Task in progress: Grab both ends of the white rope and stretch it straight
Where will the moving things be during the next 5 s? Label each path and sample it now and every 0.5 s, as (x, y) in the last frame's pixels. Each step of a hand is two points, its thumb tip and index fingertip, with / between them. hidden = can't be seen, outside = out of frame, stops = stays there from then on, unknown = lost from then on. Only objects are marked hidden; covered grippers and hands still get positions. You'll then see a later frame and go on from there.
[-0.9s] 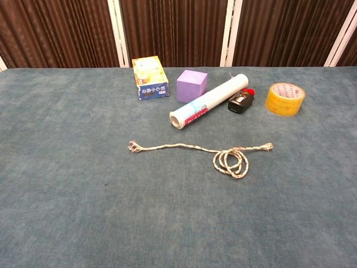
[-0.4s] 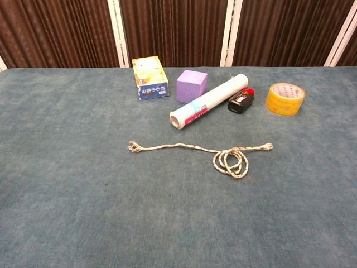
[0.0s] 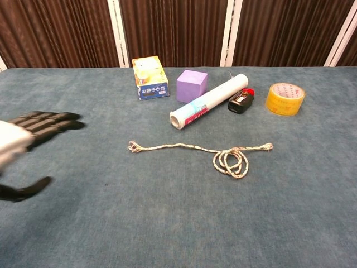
left robot hand: (51, 179)/(84, 125) (100, 165)/(120, 140) (123, 150)/(137, 133) (131, 151)/(139, 142) (133, 152)/(138, 145) (134, 151)/(136, 145) (131, 148)/(133, 143) (124, 145)/(126, 140) (119, 143)/(122, 139) stops
right robot hand: outside outside outside outside outside outside (342, 164)/(317, 133) (306, 153)/(293, 133) (273, 150)/(268, 141) (264, 151)/(261, 144) (261, 148)/(261, 144)

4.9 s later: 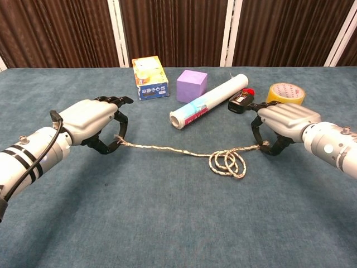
white rope: (209, 155) (208, 154) (208, 154) (209, 152) (210, 151) (208, 146) (206, 139) (205, 144) (204, 151) stops
left robot hand: (118, 142)/(121, 138) (118, 141)/(120, 137) (117, 140)/(119, 136) (101, 136)/(103, 132) (73, 132)/(75, 127) (38, 131)/(41, 126) (25, 135)/(28, 131) (22, 140)/(25, 136) (24, 144)/(30, 138) (18, 145)/(28, 121) outside
right robot hand: (261, 148)/(261, 144) (262, 148)/(261, 144) (263, 148)/(262, 144) (292, 129)/(291, 125) (310, 117)/(308, 113) outside outside outside outside outside outside

